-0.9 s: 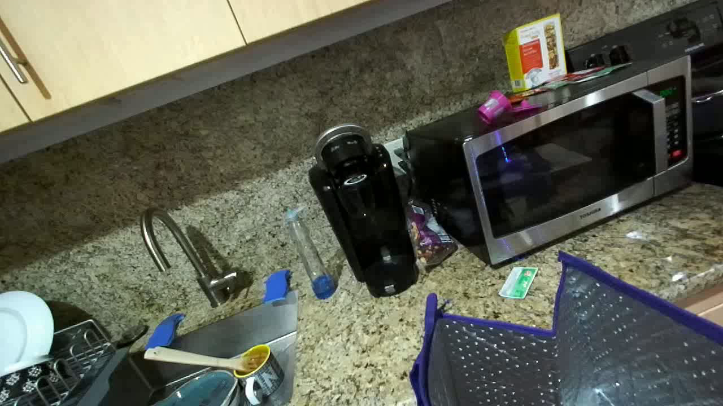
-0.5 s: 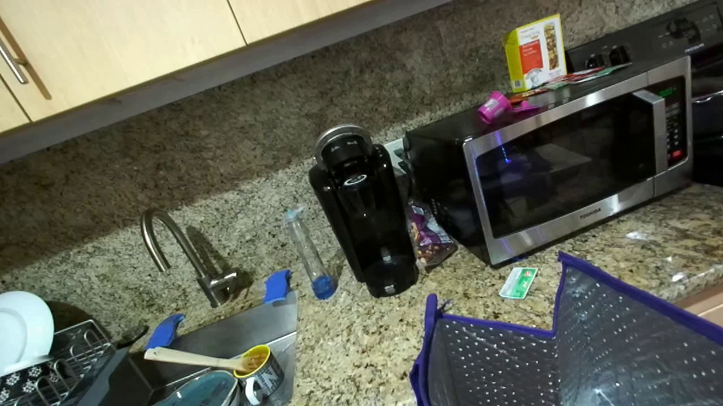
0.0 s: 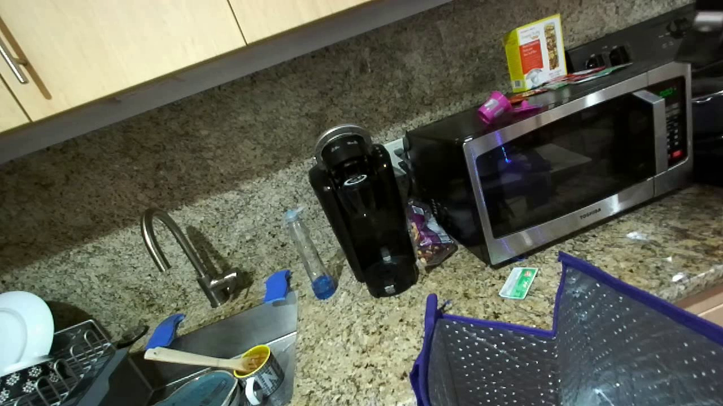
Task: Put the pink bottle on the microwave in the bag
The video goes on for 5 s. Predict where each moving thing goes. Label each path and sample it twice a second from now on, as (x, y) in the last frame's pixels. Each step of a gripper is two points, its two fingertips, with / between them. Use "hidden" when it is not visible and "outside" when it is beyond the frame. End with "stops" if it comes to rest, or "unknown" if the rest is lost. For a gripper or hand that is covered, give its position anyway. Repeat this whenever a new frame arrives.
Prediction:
gripper: (709, 53)/(685, 63) (580, 72)/(563, 72) (535, 92)/(517, 98) (532, 87)/(512, 92) (539, 71)/(514, 75) (534, 85)/(507, 86) (521, 95)/(500, 96) (511, 98)/(494, 99) (508, 101)/(493, 103) (494, 106)/(482, 106) (488, 111)/(481, 111)

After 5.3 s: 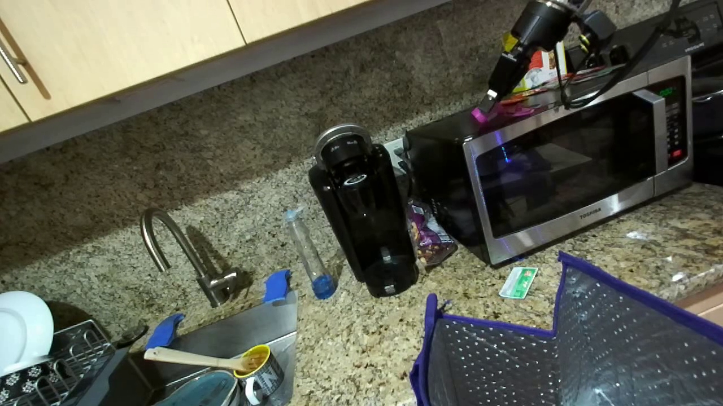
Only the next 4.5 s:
small pink plastic bottle: (488, 108) (488, 103) (508, 107) (550, 151) (576, 244) (595, 366) (604, 400) hidden hidden hidden
gripper: (486, 113)/(483, 112) (485, 100)/(484, 100) (511, 111)/(512, 110) (569, 133)/(574, 133) (587, 268)/(595, 273) (609, 384)/(615, 393) outside (563, 383)/outside (545, 221)/(547, 266) (610, 88)/(591, 116)

